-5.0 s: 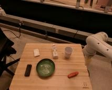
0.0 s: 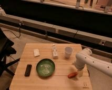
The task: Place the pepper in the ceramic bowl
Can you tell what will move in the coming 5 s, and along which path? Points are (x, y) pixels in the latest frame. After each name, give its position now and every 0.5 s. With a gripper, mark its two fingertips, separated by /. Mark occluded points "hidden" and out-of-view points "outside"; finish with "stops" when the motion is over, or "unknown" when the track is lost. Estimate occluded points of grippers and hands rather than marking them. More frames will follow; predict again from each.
red pepper: (73, 75) (73, 75) (73, 75) (73, 75) (73, 75) (73, 75) (73, 75) (72, 74) (72, 73) (71, 72) (70, 70)
robot's right gripper: (80, 77)/(73, 65) (79, 77)/(72, 66) (79, 77)/(72, 66) (79, 77)/(71, 67) (79, 77)/(71, 67) (78, 78)/(70, 67) (77, 79)/(70, 70) (74, 75)/(73, 73) (74, 73)/(74, 72) (73, 72)/(72, 72) (72, 70)/(71, 69)

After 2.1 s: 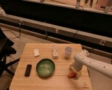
red pepper: (73, 75) (73, 75) (73, 75) (72, 74) (72, 73) (71, 72) (69, 70) (66, 68) (64, 66) (61, 65) (57, 65)
robot's right gripper: (78, 77)/(71, 67) (78, 78)/(70, 68) (77, 78)/(71, 70) (74, 75)/(73, 74) (74, 73)/(73, 72) (72, 72)/(72, 71) (71, 70)/(70, 69) (69, 68)/(68, 67) (65, 65)/(65, 65) (62, 64)/(61, 64) (60, 64)/(59, 63)

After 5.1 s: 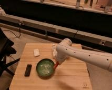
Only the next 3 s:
red pepper: (57, 65) (52, 64) (49, 64) (49, 65) (48, 65) (48, 66) (48, 69)
robot's right gripper: (58, 63)/(58, 63) (55, 63)/(54, 62) (52, 63)/(51, 63) (51, 64)/(50, 63) (52, 65)/(48, 62) (54, 66)/(46, 61) (54, 66)/(46, 61)

